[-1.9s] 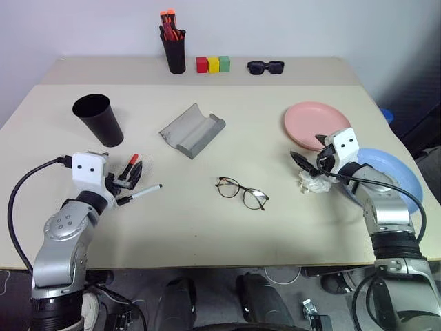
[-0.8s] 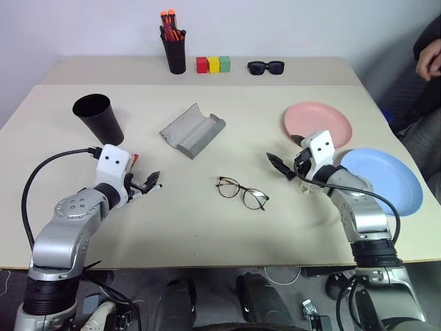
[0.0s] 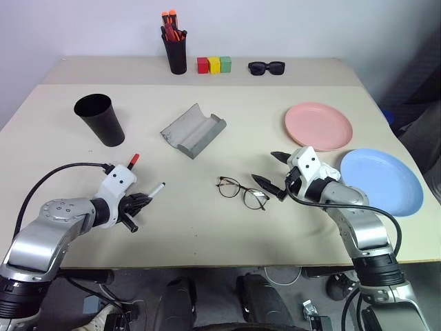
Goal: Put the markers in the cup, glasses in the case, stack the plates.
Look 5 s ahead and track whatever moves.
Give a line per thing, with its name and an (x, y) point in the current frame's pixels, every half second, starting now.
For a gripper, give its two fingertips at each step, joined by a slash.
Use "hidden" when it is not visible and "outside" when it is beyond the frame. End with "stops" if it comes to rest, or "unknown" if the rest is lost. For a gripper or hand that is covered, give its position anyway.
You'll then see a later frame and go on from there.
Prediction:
white marker with black cap: (147, 197) (113, 77) hidden hidden hidden hidden hidden hidden hidden hidden hidden
red and black marker: (123, 177) (123, 177) (123, 177) (123, 177) (123, 177) (123, 177) (124, 177) (116, 126) (64, 41) (83, 79) (103, 113)
left gripper: (148, 195)/(152, 199) (108, 78)/(116, 78) (98, 77)/(106, 76) (88, 75)/(95, 74) (68, 81)/(94, 80) (98, 148)/(128, 149) (121, 165)/(136, 169) (111, 120)/(120, 120) (61, 38)/(68, 38) (72, 61)/(80, 61) (69, 55)/(99, 53)
right gripper: (252, 174)/(270, 152) (218, 175)/(234, 146) (209, 168)/(227, 141) (200, 161)/(220, 135) (205, 162)/(225, 136) (220, 171)/(236, 143) (217, 184)/(230, 154) (210, 177)/(225, 149) (192, 145)/(214, 120) (192, 147)/(215, 122) (200, 151)/(220, 125)

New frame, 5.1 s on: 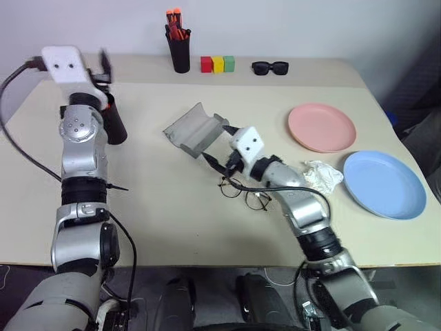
gray glasses case: (193, 132) (193, 132) (195, 138) (197, 146) (191, 161) (198, 168) stops
thin-framed eyeglasses: (243, 193) (243, 193) (243, 193) (243, 193) (243, 193) (248, 198) (248, 198) (248, 198) (248, 196) (227, 183) (194, 162)
left gripper: (68, 52)/(103, 50) (186, 133)/(210, 146) (186, 150)/(202, 158) (185, 161)/(190, 165) (170, 179)/(174, 184) (167, 182)/(170, 187) (176, 163)/(178, 174) (195, 190)/(200, 201) (193, 193)/(198, 204) (179, 192)/(185, 201) (157, 189)/(164, 196)
right gripper: (202, 152)/(222, 126) (239, 183)/(256, 152) (241, 193)/(256, 162) (241, 193)/(258, 163) (241, 194)/(258, 165) (242, 193)/(260, 165) (254, 193)/(270, 161) (247, 205)/(255, 172) (249, 197)/(253, 184) (232, 180)/(234, 175) (200, 159)/(202, 155)

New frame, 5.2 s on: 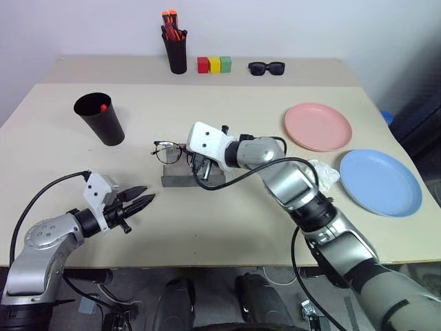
gray glasses case: (198, 165) (198, 165) (198, 165) (198, 167) (198, 172) (198, 176) stops
thin-framed eyeglasses: (181, 153) (190, 160) (193, 165) (196, 169) hidden hidden hidden hidden hidden hidden hidden
pink plate: (319, 127) (319, 127) (319, 127) (319, 127) (319, 127) (319, 127) (319, 127) (319, 121) (361, 131) (386, 168) (384, 186)
crumpled white tissue: (320, 177) (320, 177) (320, 177) (320, 177) (320, 177) (320, 177) (320, 177) (320, 177) (320, 177) (320, 177) (334, 172)
left gripper: (147, 188)/(156, 194) (156, 165)/(163, 171) (166, 136)/(172, 139) (182, 121)/(188, 123) (184, 144)/(189, 148) (187, 167)/(191, 171) (194, 162)/(197, 166) (197, 161)/(200, 163) (206, 161)/(210, 164) (219, 161)/(222, 164) (222, 162)/(226, 165)
right gripper: (187, 151)/(189, 147) (203, 166)/(208, 154) (218, 181)/(225, 159) (237, 193)/(250, 170) (243, 191)/(258, 169) (248, 183)/(265, 162) (284, 157)/(295, 141) (299, 143)/(305, 134) (339, 154)/(342, 148) (362, 184)/(371, 170) (364, 191)/(375, 176)

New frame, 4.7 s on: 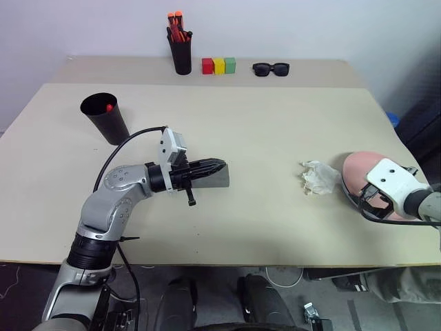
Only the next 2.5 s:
crumpled white tissue: (320, 177) (343, 169) (366, 162) (382, 171) (383, 174) (385, 176)
left gripper: (223, 161)/(227, 164) (222, 162)/(225, 165) (220, 163)/(224, 166) (218, 163)/(222, 165) (174, 164)/(177, 166) (129, 166)/(133, 167)
right gripper: (361, 198)/(373, 179) (366, 187)/(376, 173) (371, 176)/(378, 167) (372, 179)/(382, 170) (329, 168)/(342, 153) (285, 157)/(302, 137)

